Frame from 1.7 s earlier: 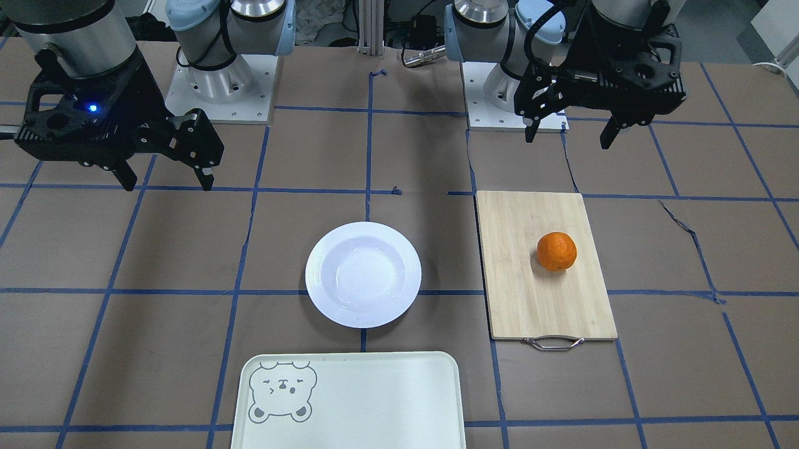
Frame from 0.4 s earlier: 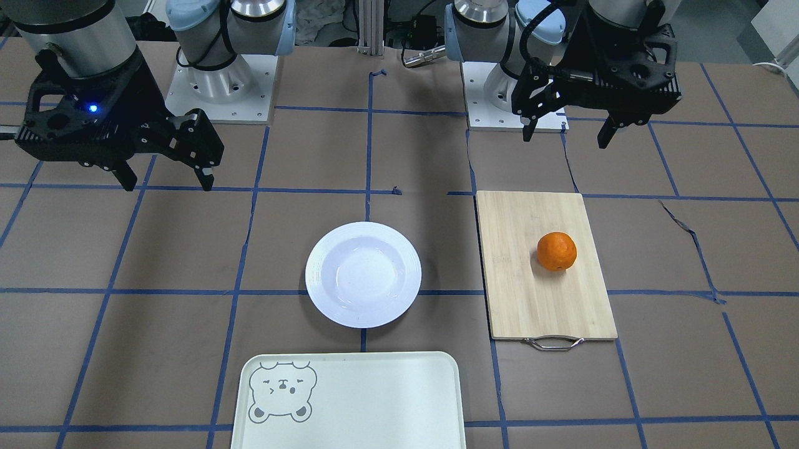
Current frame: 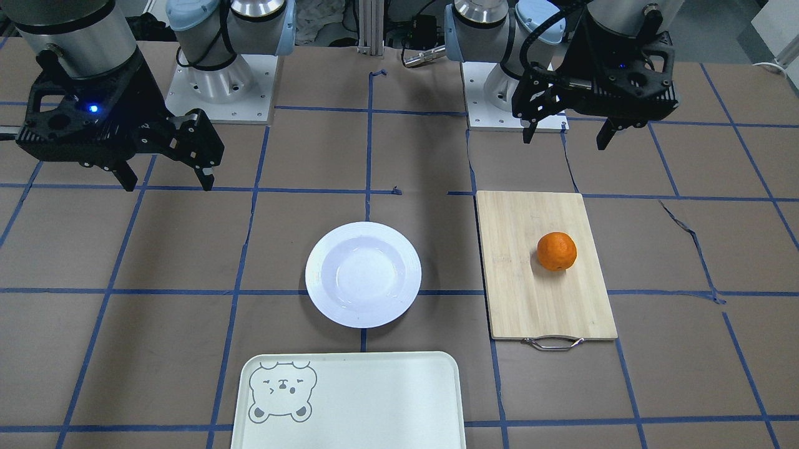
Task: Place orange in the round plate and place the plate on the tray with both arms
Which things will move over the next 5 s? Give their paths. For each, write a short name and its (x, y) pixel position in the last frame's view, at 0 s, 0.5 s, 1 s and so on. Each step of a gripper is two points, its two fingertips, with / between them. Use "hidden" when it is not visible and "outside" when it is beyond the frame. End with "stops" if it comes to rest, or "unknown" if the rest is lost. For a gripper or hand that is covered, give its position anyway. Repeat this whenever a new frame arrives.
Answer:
orange: (557, 251) (557, 251) (557, 251) (554, 256) (551, 262) (543, 266) (467, 257) (391, 248) (365, 249) (358, 254) (356, 255)
robot's left gripper: (596, 145)/(528, 140) (596, 164)/(536, 162) (577, 215)/(528, 216) (573, 234)/(531, 237) (573, 244)/(540, 246) (561, 257)/(529, 258) (488, 257)/(454, 257) (402, 238)/(369, 236) (379, 246)/(346, 243) (395, 254)/(350, 250) (442, 223)/(389, 221)
robot's right gripper: (208, 186)/(137, 187) (208, 186)/(138, 187) (208, 186)/(138, 186) (210, 179)/(141, 180) (211, 178)/(141, 178) (211, 177)/(141, 178) (211, 177)/(142, 178) (211, 178)/(142, 178) (211, 178)/(142, 179) (212, 178)/(144, 180) (234, 191)/(170, 197)

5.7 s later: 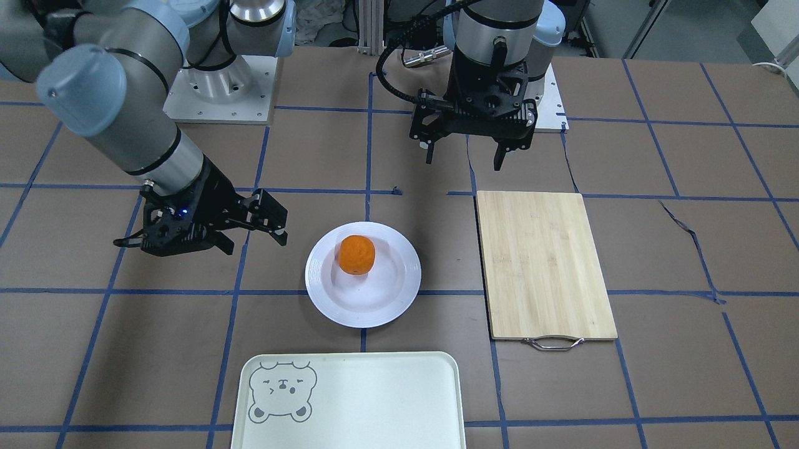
robot's left gripper: (497, 167)/(435, 161) (560, 171)/(497, 169) stops
robot's right gripper: (287, 243)/(239, 252) (318, 262)/(279, 272) (332, 266)/(297, 277) (340, 264)/(306, 274) (345, 263)/(311, 273) (343, 267)/(312, 276) (336, 274)/(304, 282) (337, 274)/(307, 280) (339, 272)/(314, 277) (339, 273)/(321, 276) (334, 275)/(326, 276)

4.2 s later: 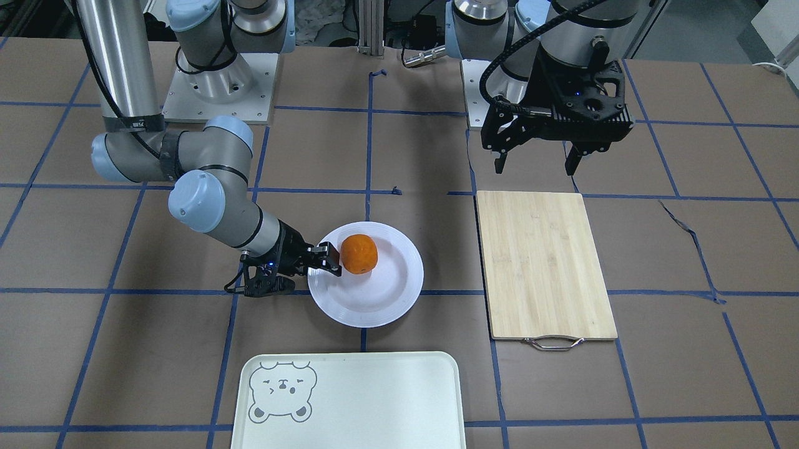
orange: (360, 253) (356, 254) (353, 261) (354, 286) (354, 311) (357, 339) (365, 373) (373, 407) (356, 436) (346, 447) (342, 446)
round white plate: (366, 274) (365, 274) (364, 282) (361, 309) (359, 337) (357, 364) (355, 390) (353, 415) stops
robot's right gripper: (340, 272)/(318, 276) (336, 274)/(324, 276) (332, 275)/(327, 276) (329, 281)/(326, 282) (325, 307)/(322, 307) (319, 375)/(316, 375) (317, 414)/(314, 414) (313, 419)/(293, 418) (251, 418)/(202, 416) (201, 321)/(136, 318) (225, 193)/(154, 194)

